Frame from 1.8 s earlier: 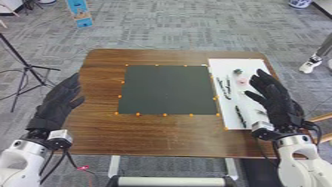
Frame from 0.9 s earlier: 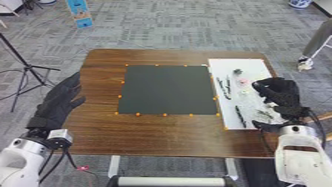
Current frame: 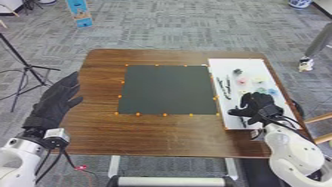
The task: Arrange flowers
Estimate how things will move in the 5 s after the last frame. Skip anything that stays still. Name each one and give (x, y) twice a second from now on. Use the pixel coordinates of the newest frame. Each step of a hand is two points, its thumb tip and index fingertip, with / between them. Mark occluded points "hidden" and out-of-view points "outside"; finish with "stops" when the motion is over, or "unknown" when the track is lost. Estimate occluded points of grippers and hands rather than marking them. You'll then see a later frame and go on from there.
dark green leafy stem: (241, 116) (241, 116) (241, 116) (240, 116) (240, 116) (240, 117) (240, 117) (238, 112) (224, 105) (191, 99) (160, 102)
left hand: (82, 98)/(78, 73) (81, 97)/(76, 72) (81, 97)/(75, 71) (80, 97)/(74, 71) (79, 97)/(74, 71) (79, 98)/(74, 72) (79, 97)/(73, 72) (75, 96)/(70, 71) (70, 94)/(63, 68) (62, 89)/(50, 62) (61, 86)/(46, 58)
right hand: (228, 112)/(242, 105) (239, 117)/(253, 111) (239, 119)/(251, 112) (239, 121)/(250, 113) (239, 122)/(248, 114) (238, 123)/(245, 114) (236, 121)/(238, 114) (236, 118)/(239, 110) (223, 110)/(226, 103) (189, 102)/(192, 95) (159, 102)/(163, 95)

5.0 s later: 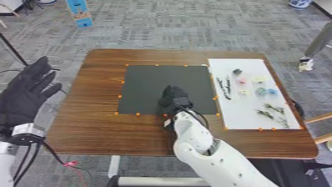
dark green leafy stem: (160, 102) (152, 105) (145, 105) (149, 105) (153, 105) (152, 104) (148, 104) stops
left hand: (61, 86)/(46, 58) (76, 83)/(67, 57) (85, 77)/(77, 50) (88, 72)/(82, 44) (92, 66)/(87, 37) (104, 74)/(101, 48) (113, 75)/(111, 51) (115, 71)/(113, 46) (117, 70)/(115, 45) (119, 69)/(118, 44) (115, 70)/(114, 45)
right hand: (159, 102)/(163, 95) (151, 98)/(156, 91) (141, 101)/(146, 93) (145, 99)/(150, 92) (150, 97)/(155, 90) (150, 95)/(155, 88) (145, 97)/(151, 89) (141, 97)/(149, 90) (140, 96)/(150, 89) stops

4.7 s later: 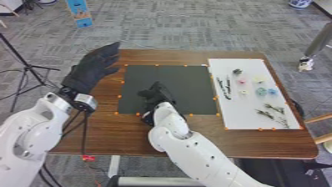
left hand: (119, 69)/(119, 43) (113, 71)/(111, 46) (106, 74)/(103, 48) (101, 76)/(97, 50) (99, 77)/(95, 50) (99, 76)/(95, 50) (100, 76)/(97, 50) (99, 77)/(95, 50) (97, 78)/(93, 51) (101, 77)/(97, 51) (103, 77)/(100, 50)
right hand: (138, 93)/(151, 88) (138, 96)/(151, 89) (139, 98)/(151, 90) (139, 100)/(151, 92) (140, 104)/(151, 95) (137, 107)/(149, 98) (133, 109)/(144, 99) (139, 105)/(149, 95) (145, 100)/(155, 91) (140, 100)/(150, 91) (136, 99)/(146, 90)

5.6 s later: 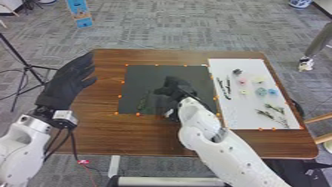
light green branched sprig: (273, 115) (273, 115) (273, 115) (277, 117) (281, 117) (270, 106) (230, 88) (193, 86) (169, 95) (162, 97) (157, 99)
left hand: (96, 78)/(92, 52) (89, 87)/(84, 63) (87, 90)/(82, 66) (86, 91)/(82, 67) (86, 92)/(81, 67) (83, 92)/(78, 68) (81, 91)/(74, 67) (83, 91)/(76, 67) (88, 92)/(82, 68) (89, 92)/(84, 68) (91, 92)/(85, 68)
right hand: (154, 92)/(165, 83) (233, 89)/(246, 82) (264, 105)/(281, 101) (279, 124)/(291, 118) (280, 127)/(288, 120) (268, 113)/(273, 106) (234, 93)/(237, 87) (196, 89)/(200, 82) (167, 96)/(171, 88) (162, 98)/(166, 91) (157, 101)/(162, 93)

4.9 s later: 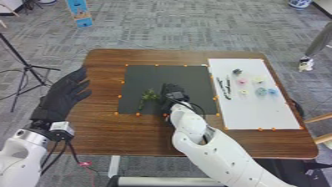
light green branched sprig: (157, 99) (158, 99) (163, 99) stops
left hand: (91, 92)/(85, 68) (89, 92)/(84, 68) (88, 93)/(83, 68) (85, 94)/(79, 69) (84, 95)/(78, 70) stops
right hand: (158, 101)/(162, 93) (153, 103)/(162, 93) (162, 93)/(176, 85) (215, 84)/(230, 81) (229, 87)/(244, 83) (220, 90)/(234, 84) (220, 90)/(233, 83) (220, 90)/(232, 82) (220, 92)/(228, 83) (219, 94)/(223, 87) (214, 99)/(217, 91)

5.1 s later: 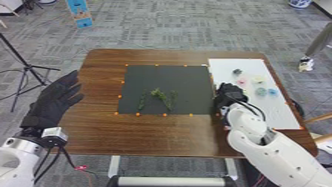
dark green forked sprig: (219, 93) (202, 96) (189, 99) (188, 98) (188, 98) (187, 97) (187, 95) (187, 95) (187, 95) (186, 97) (186, 98)
right hand: (213, 100)/(216, 92) (197, 103)/(200, 95) (184, 105)/(187, 97) (183, 105)/(188, 95) (182, 105)/(188, 94) (184, 104)/(192, 93) (200, 99)/(208, 92) (206, 102)/(211, 96) (203, 111)/(203, 103) (196, 113)/(195, 106) (194, 115)/(193, 109)

